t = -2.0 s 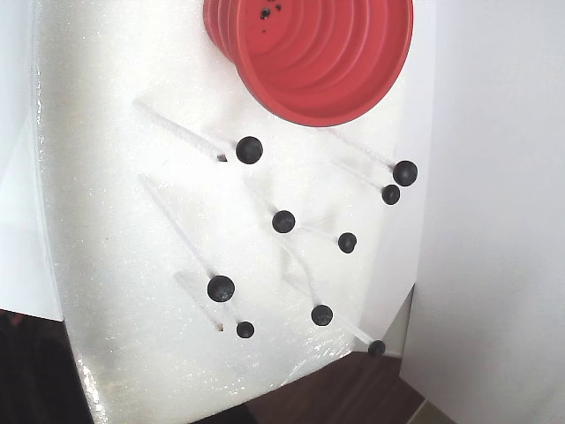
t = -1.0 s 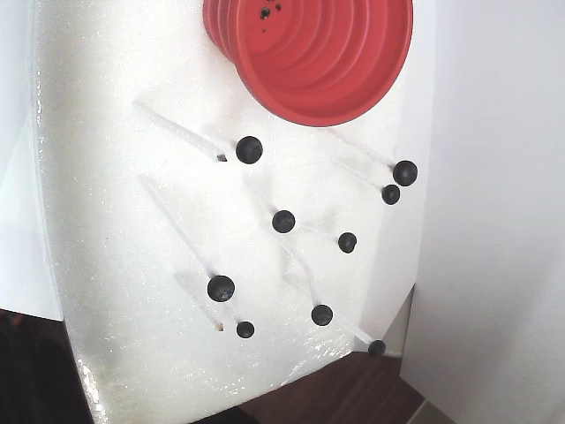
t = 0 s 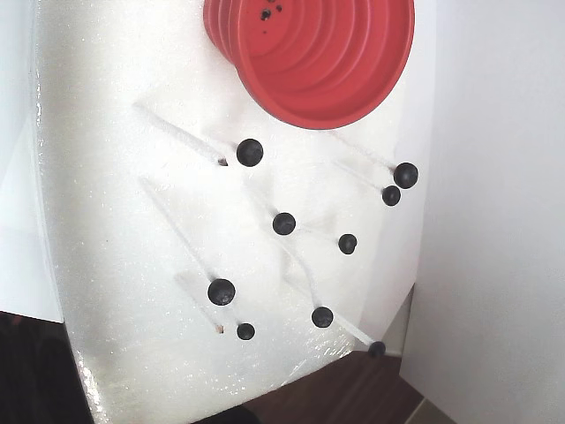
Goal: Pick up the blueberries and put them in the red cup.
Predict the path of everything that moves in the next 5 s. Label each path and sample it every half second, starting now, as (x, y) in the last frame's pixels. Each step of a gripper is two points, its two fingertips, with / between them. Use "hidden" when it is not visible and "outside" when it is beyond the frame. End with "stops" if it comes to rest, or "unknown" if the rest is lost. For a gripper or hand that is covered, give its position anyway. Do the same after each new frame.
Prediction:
black gripper with pink fingertips: outside outside outside outside outside (392, 405)/(407, 418) (372, 390)/(389, 405) (358, 373)/(376, 391) (347, 357)/(365, 375) (334, 343)/(352, 362) (315, 340)/(335, 356)

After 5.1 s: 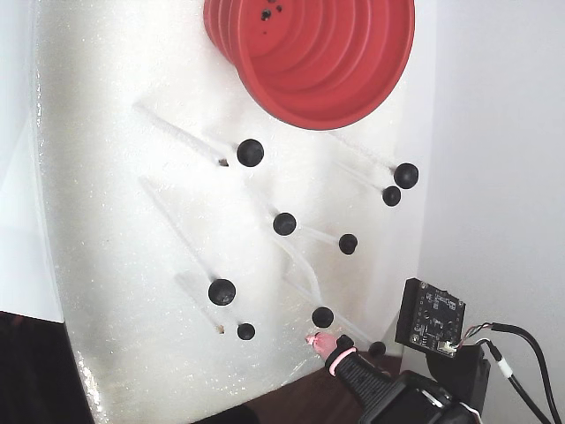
black gripper with pink fingertips: (312, 339)/(331, 355) (316, 323)/(334, 341) (306, 316)/(325, 332) (300, 309)/(319, 325) (301, 306)/(319, 322) (301, 304)/(319, 319) (307, 299)/(325, 313) (313, 294)/(331, 308) (326, 273)/(343, 286) (333, 229)/(352, 242) (327, 184)/(349, 197)

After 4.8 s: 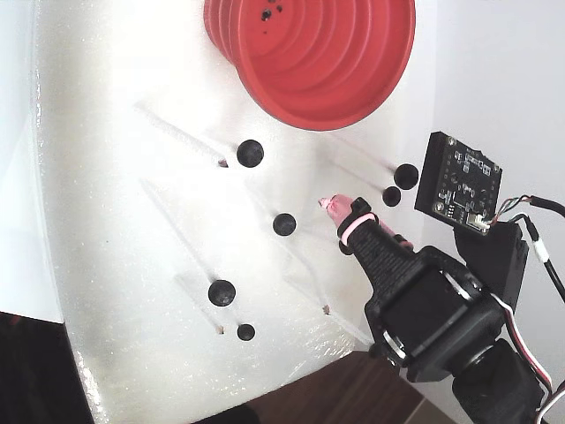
black gripper with pink fingertips: (325, 203)/(346, 216) (330, 155)/(353, 168) (337, 108)/(360, 122) (325, 89)/(350, 102) (318, 82)/(349, 99) (351, 92)/(375, 110) (370, 129)/(391, 148) (378, 170)/(398, 188) (384, 207)/(403, 222) (396, 200)/(415, 215) (378, 184)/(400, 196)

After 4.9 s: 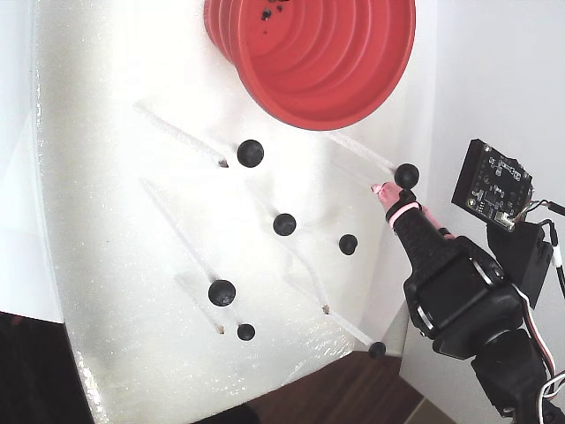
blueberry: (406, 176) hidden hidden hidden hidden hidden hidden hidden hidden hidden (261, 10)
black gripper with pink fingertips: (377, 189)/(399, 200) (381, 163)/(402, 180) (383, 161)/(405, 177) (384, 160)/(407, 175) (379, 161)/(402, 174) (403, 152)/(422, 165) (392, 126)/(412, 140) (365, 99)/(388, 113) (348, 74)/(373, 89) (343, 62)/(371, 78) (357, 72)/(383, 93)

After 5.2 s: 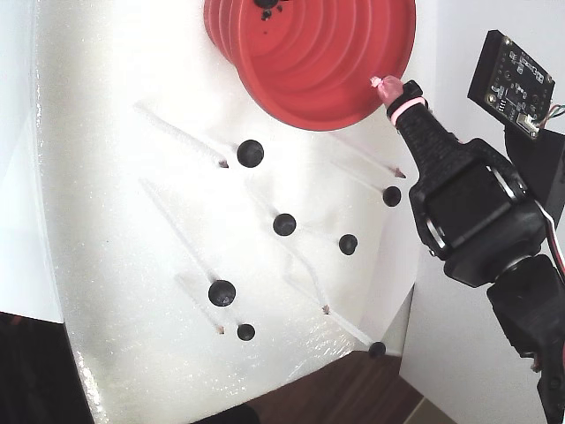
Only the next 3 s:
black gripper with pink fingertips: (377, 82)/(396, 106) (411, 126)/(426, 148) (440, 171)/(451, 192) (428, 208)/(441, 227) (413, 213)/(426, 231) (398, 218)/(412, 235) (388, 221)/(403, 238)

